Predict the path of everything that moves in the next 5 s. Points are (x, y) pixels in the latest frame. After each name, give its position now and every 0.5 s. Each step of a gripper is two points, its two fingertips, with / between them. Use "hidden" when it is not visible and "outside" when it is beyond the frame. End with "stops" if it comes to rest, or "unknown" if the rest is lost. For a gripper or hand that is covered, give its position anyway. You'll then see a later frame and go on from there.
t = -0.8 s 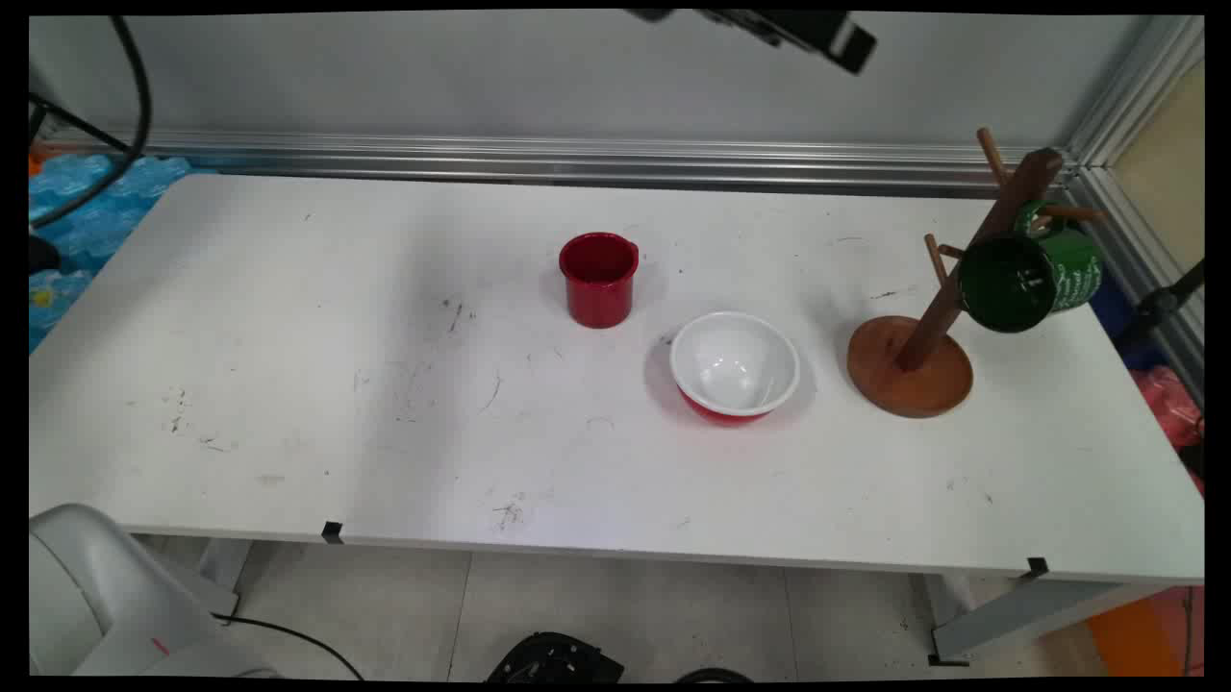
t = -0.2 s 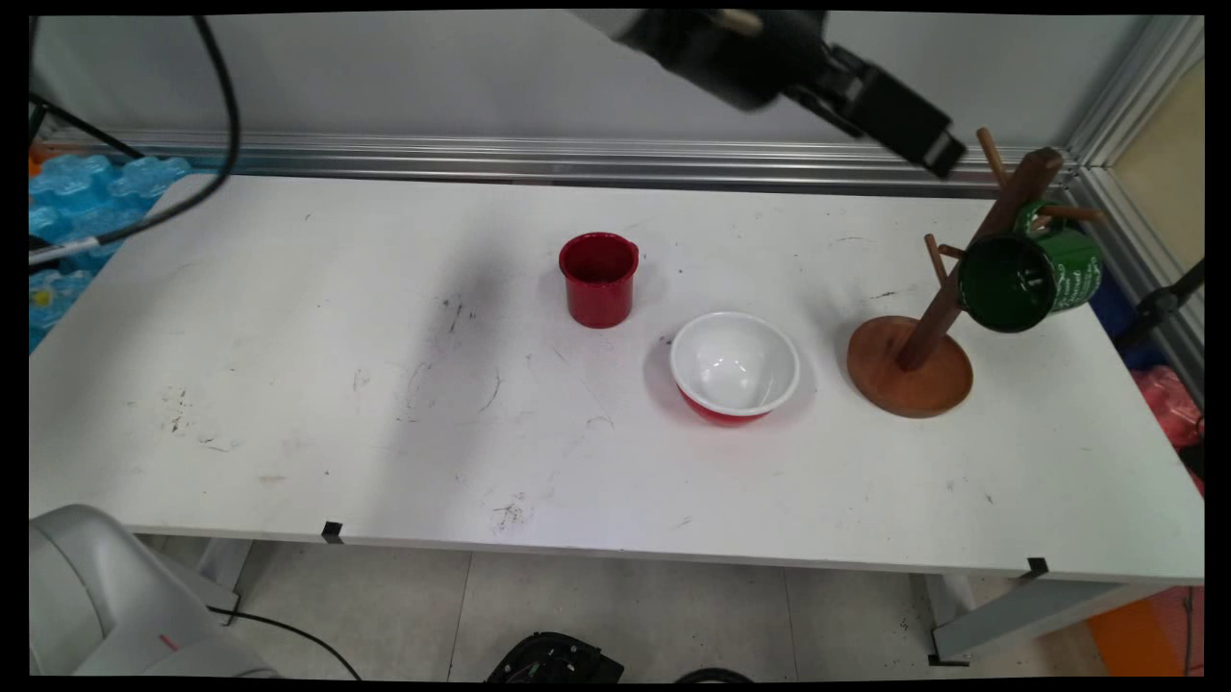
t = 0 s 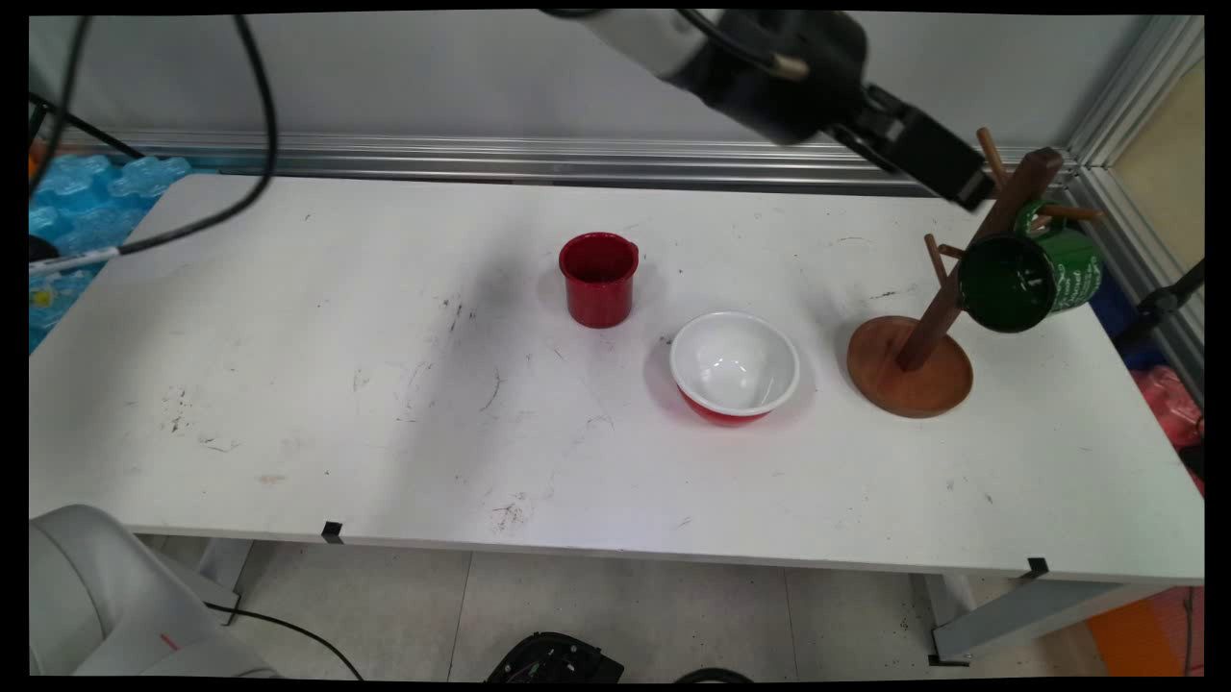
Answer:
green mug: (1029, 275) (1029, 275) (1029, 275) (1029, 275) (1029, 275) (1029, 275) (1040, 277) (1047, 277) (1045, 270) (1055, 262) (1067, 259)
black robot gripper: (981, 196)/(929, 169) (1052, 264)/(997, 231) (1101, 304)/(1037, 265) (1131, 323)/(1059, 280) (1154, 334)/(1076, 288) (1158, 331)/(1080, 286) (1145, 322)/(1070, 278) (1122, 310)/(1059, 272) (1108, 298)/(1057, 265) (1112, 288)/(1065, 258) (1127, 282)/(1079, 253)

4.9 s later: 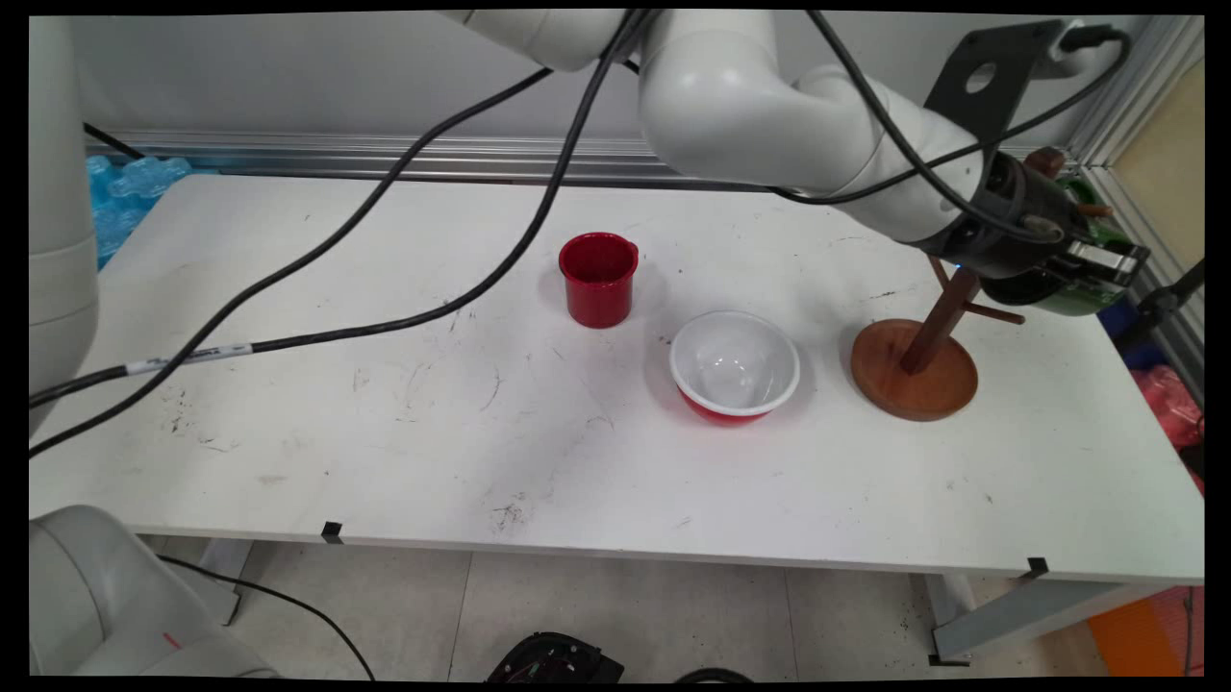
green mug: (1062, 258) (1081, 262) (1100, 266) (1065, 260) (988, 244) (896, 222) (782, 216) (678, 250) (614, 304) (586, 342) (577, 366)
black robot gripper: (1121, 281)/(1073, 252) (1143, 285)/(1095, 257) (1165, 290)/(1117, 261) (1125, 286)/(1081, 257) (1033, 274)/(1000, 243) (933, 254)/(906, 224) (812, 248)/(791, 216) (702, 283)/(682, 251) (640, 339)/(613, 302) (618, 379)/(581, 335) (610, 403)/(570, 357)

